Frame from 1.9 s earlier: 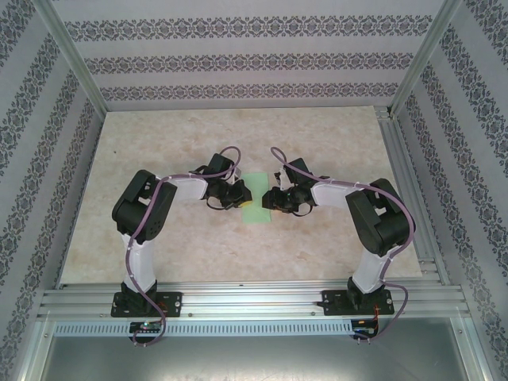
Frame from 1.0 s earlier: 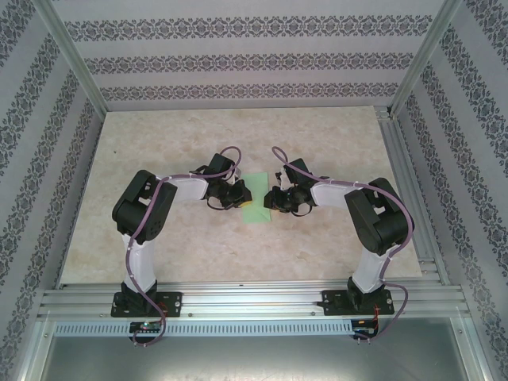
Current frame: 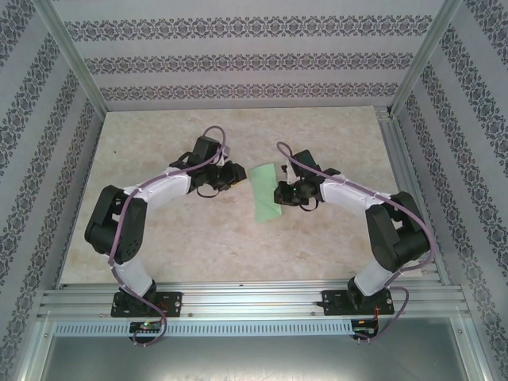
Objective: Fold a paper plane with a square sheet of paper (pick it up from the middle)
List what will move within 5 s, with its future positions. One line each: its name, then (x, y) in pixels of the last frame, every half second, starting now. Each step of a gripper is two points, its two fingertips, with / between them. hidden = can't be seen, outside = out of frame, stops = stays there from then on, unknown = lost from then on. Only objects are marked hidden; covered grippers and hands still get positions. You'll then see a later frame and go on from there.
light green paper sheet: (265, 191) (293, 189) (271, 200) (263, 197) (267, 198) (267, 200) (267, 200) (268, 202) stops
robot's left gripper: (241, 182)/(246, 178) (211, 173)/(216, 169) (187, 174)/(192, 169) (225, 182)/(229, 179) (267, 196)/(269, 195) (264, 203)/(267, 202) (263, 204)/(266, 202) (262, 204)/(265, 203) (263, 203)/(266, 202) (262, 199)/(269, 196) (259, 207)/(261, 206)
robot's right gripper: (275, 201)/(277, 201) (292, 186)/(295, 184) (250, 211)/(256, 206) (284, 199)/(292, 199) (283, 200)/(289, 202) (265, 210)/(267, 211) (260, 212)/(262, 213) (261, 220)/(264, 221) (281, 204)/(289, 207) (288, 213)/(298, 218) (288, 212)/(297, 218)

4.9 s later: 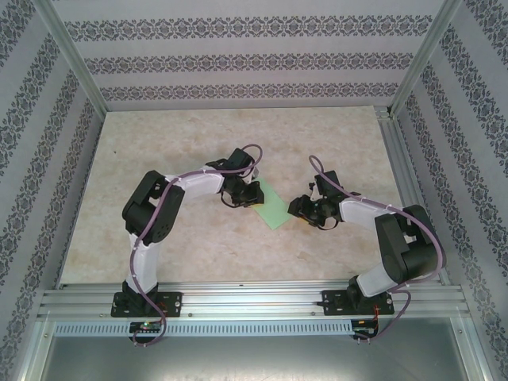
robot's left gripper: (260, 205)/(262, 204) (258, 207)/(260, 207) (259, 207)/(261, 206) (262, 204)/(269, 201) (268, 202)/(277, 197) (270, 206)/(278, 201) (273, 207)/(279, 203) stops
robot's right gripper: (288, 212)/(297, 218) (284, 205)/(293, 210) (281, 205)/(289, 209) (275, 203)/(283, 208) (273, 205)/(280, 210) (275, 206)/(282, 211) (278, 205)/(284, 211) (281, 210)/(288, 216) (278, 205)/(285, 211) (275, 203)/(281, 209) (273, 204)/(279, 210)

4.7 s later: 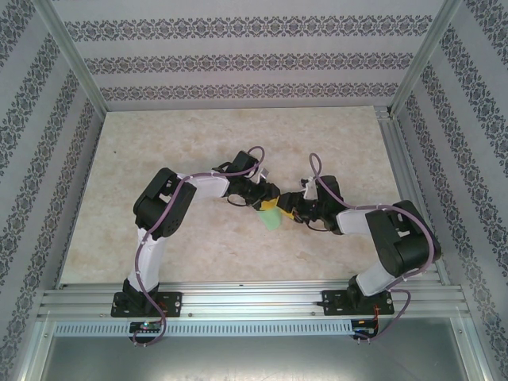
light green paper sheet: (268, 209) (268, 209) (268, 209) (267, 208) (263, 205) (258, 202) (255, 200) (253, 197) stops
robot's left gripper: (274, 206)/(281, 201) (275, 206)/(279, 203) (277, 205)/(279, 205) (277, 204)/(277, 204) (264, 198)/(265, 198) (263, 198)/(263, 198) (260, 195)/(260, 195) stops
robot's right gripper: (274, 204)/(280, 210) (272, 205)/(278, 211) (272, 206)/(278, 212) (274, 203)/(281, 209) (277, 209)/(281, 212) (269, 208)/(272, 210) stops

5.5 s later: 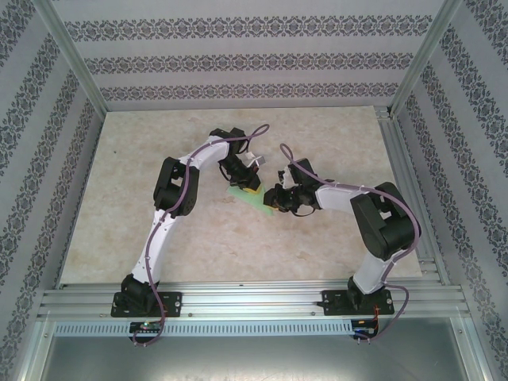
robot's right gripper: (263, 203)/(266, 205) (267, 210)/(270, 211) (268, 212)/(272, 214) (270, 213)/(274, 215) (270, 215)/(274, 216) (262, 200)/(265, 202) (262, 195)/(266, 197) (262, 192)/(265, 194) (260, 189)/(263, 191) (260, 199)/(264, 201) (262, 188)/(263, 188)

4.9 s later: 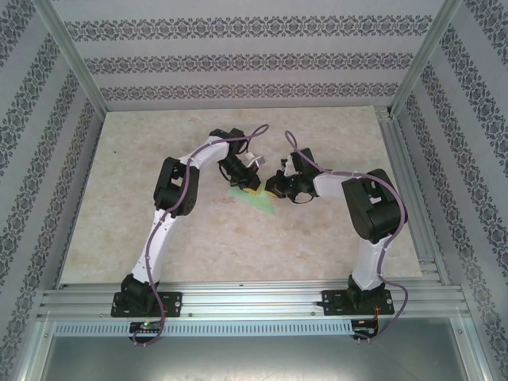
robot's right gripper: (263, 190)/(264, 191) (262, 188)/(262, 188) (263, 185)/(264, 185) (262, 184)/(263, 185) (264, 185)/(265, 186) (262, 184)/(263, 185) (263, 186)/(264, 187) (263, 198)/(265, 199) (262, 203)/(263, 204) (264, 212)/(265, 213) (264, 211)/(266, 213)

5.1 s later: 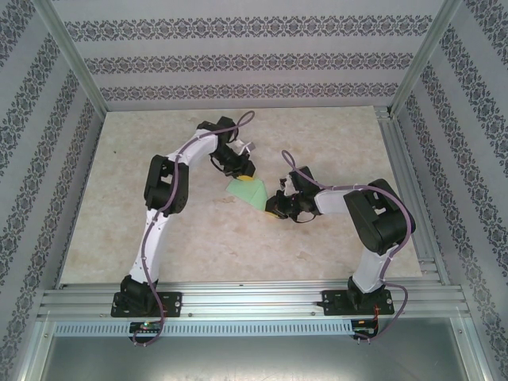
robot's left gripper: (252, 180)/(254, 179) (265, 180)/(265, 180) (267, 187)/(268, 186) (266, 187)/(267, 186) (263, 181)/(263, 180) (258, 171)/(261, 169) (205, 160)/(209, 157) (195, 170)/(199, 166) stops
robot's right gripper: (264, 212)/(266, 213) (264, 211)/(266, 213) (264, 211)/(266, 213) (264, 212)/(266, 213) (264, 212)/(265, 213) (264, 206)/(269, 208) (247, 196)/(256, 193) (245, 207)/(254, 202) (257, 200)/(266, 195) (247, 199)/(257, 193) (250, 203)/(259, 196)

